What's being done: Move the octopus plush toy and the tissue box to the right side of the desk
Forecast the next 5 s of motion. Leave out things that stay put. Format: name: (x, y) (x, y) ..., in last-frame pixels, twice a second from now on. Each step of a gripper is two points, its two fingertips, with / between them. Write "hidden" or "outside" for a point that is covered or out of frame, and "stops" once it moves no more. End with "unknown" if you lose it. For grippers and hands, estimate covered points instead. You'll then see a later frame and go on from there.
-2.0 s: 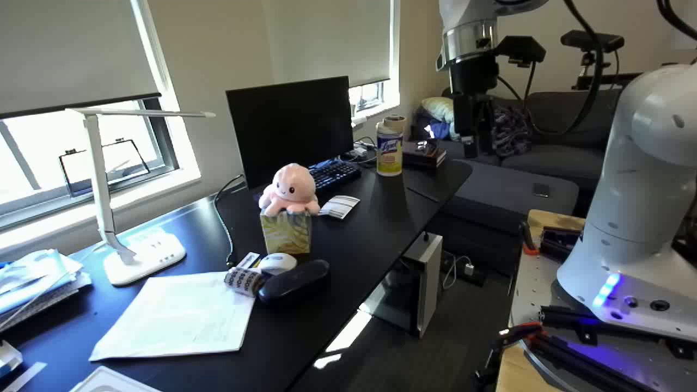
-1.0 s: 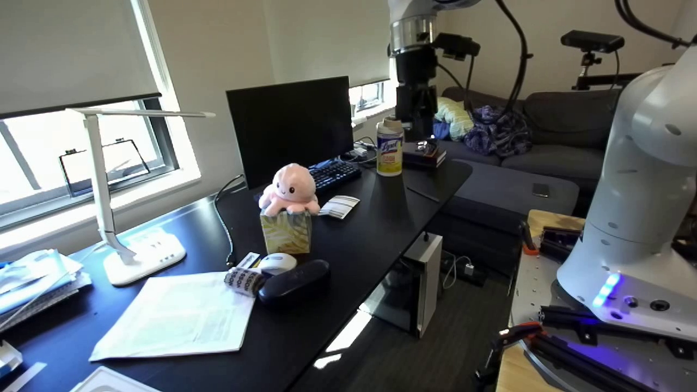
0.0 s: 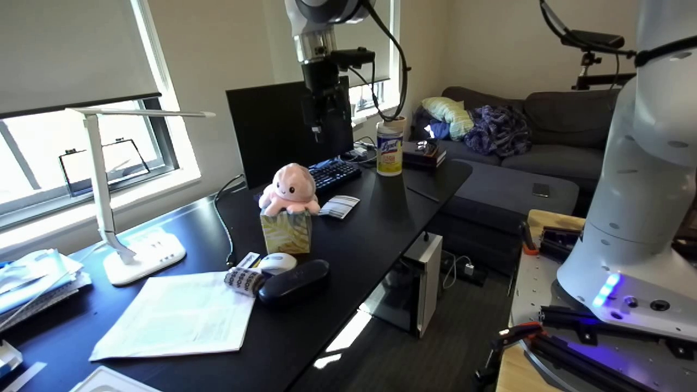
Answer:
pink octopus plush toy: (290, 191) (290, 191) (290, 191) (290, 191) (291, 192) (290, 187) (301, 164) (308, 151) (350, 149) (390, 144) (391, 149)
gripper: (342, 132)/(323, 142) (328, 155)/(307, 166) (317, 163)/(298, 176) (300, 163)/(280, 175) (298, 173)/(280, 184) (293, 168)/(284, 174) (297, 152)/(297, 153) (304, 139)/(304, 139) (338, 139)/(339, 140) (384, 133)/(385, 134) (383, 138)/(384, 139)

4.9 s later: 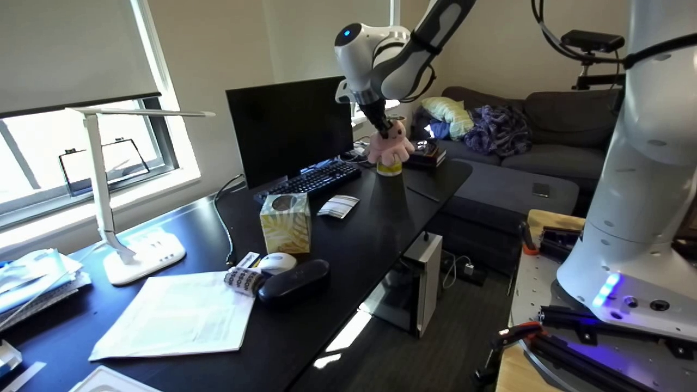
pink octopus plush toy: (391, 145) (392, 175) (383, 173) (377, 176) (372, 177) stops
gripper: (384, 135)/(384, 136) (389, 167)/(390, 168) (382, 162)/(383, 163) (376, 166)/(377, 167) (369, 168)/(370, 169) (365, 162)/(370, 170) (367, 144)/(379, 159) (374, 154)/(392, 169) (389, 157)/(408, 175) (389, 142)/(404, 159) (391, 138)/(399, 155)

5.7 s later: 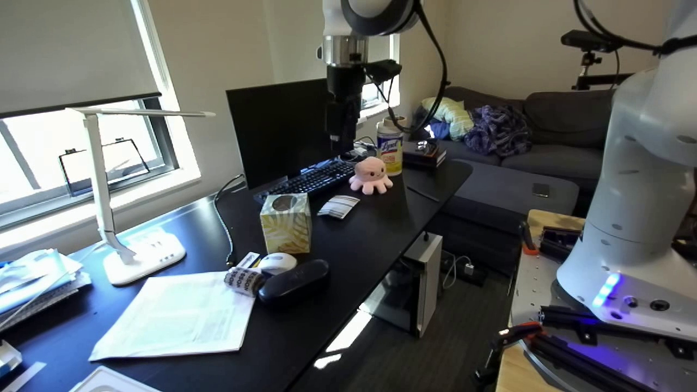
yellow patterned tissue box: (286, 224) (286, 224) (286, 224) (286, 224) (286, 224) (286, 224) (298, 219) (327, 207) (367, 189) (423, 166) (443, 154)
gripper: (351, 139)/(338, 151) (350, 138)/(337, 149) (323, 137)/(316, 153) (299, 159)/(290, 176) (291, 184)/(283, 201) (294, 197)/(289, 212) (291, 199)/(289, 206) (310, 181)/(310, 183) (367, 162)/(367, 163) (430, 141)/(429, 141) (454, 127)/(454, 127)

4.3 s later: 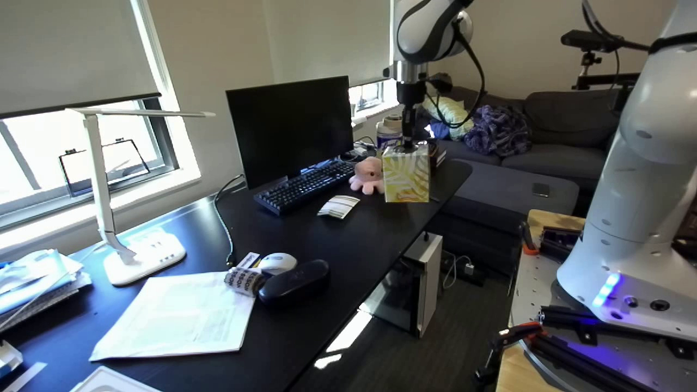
yellow patterned tissue box: (406, 172) (450, 155) (427, 154) (425, 166) stops
gripper: (409, 147)/(409, 148) (457, 129)/(457, 130) (432, 133)/(432, 133) (428, 148)/(428, 148) (438, 143)/(438, 144) (434, 142)/(434, 143) (432, 148)/(431, 149) (435, 146)/(432, 149) (427, 130)/(421, 137) (403, 116)/(401, 125) (374, 132)/(374, 143)

